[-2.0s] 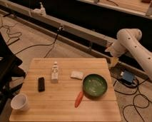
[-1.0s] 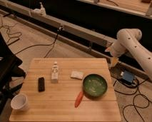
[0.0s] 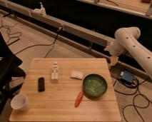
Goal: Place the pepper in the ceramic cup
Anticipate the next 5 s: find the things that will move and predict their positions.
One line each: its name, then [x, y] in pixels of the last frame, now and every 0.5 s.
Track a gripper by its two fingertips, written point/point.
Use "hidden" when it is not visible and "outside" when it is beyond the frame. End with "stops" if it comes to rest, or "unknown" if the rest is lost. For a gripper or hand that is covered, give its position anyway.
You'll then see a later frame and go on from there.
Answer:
robot's right gripper: [112, 66]/[106, 52] [110, 66]/[105, 52] [103, 70]/[94, 56] [98, 78]/[88, 65] [97, 81]/[86, 68] [95, 82]/[83, 71] [89, 89]/[76, 80] [84, 99]/[69, 90] [84, 99]/[69, 90] [85, 103]/[71, 93] [83, 101]/[75, 95]

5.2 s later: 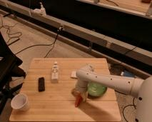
red pepper: [79, 99] [78, 96] [73, 87] [64, 77] [58, 74] [52, 72] [38, 72] [29, 83] [27, 86] [23, 88] [18, 94]
robot's right gripper: [82, 100]/[77, 95] [81, 95]/[80, 94] [76, 85]/[75, 85] [64, 73]/[63, 73] [56, 71]/[55, 70] [55, 70]/[54, 69] [41, 68]/[40, 68] [30, 79]/[29, 78] [29, 82]/[27, 81] [25, 83]/[24, 83] [18, 89]/[17, 89]

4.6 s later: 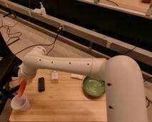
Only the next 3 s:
red pepper: [22, 88] [17, 96] [20, 97] [19, 98] [18, 100] [16, 103] [14, 106]
white cup: [20, 102] [20, 102] [20, 102] [20, 102] [19, 102] [17, 103] [15, 103]
robot's right gripper: [24, 83]/[23, 83] [18, 91]/[17, 91] [21, 92]/[19, 92] [26, 93]/[12, 92] [27, 95]/[10, 94] [28, 94]/[12, 93] [33, 87]/[17, 85]

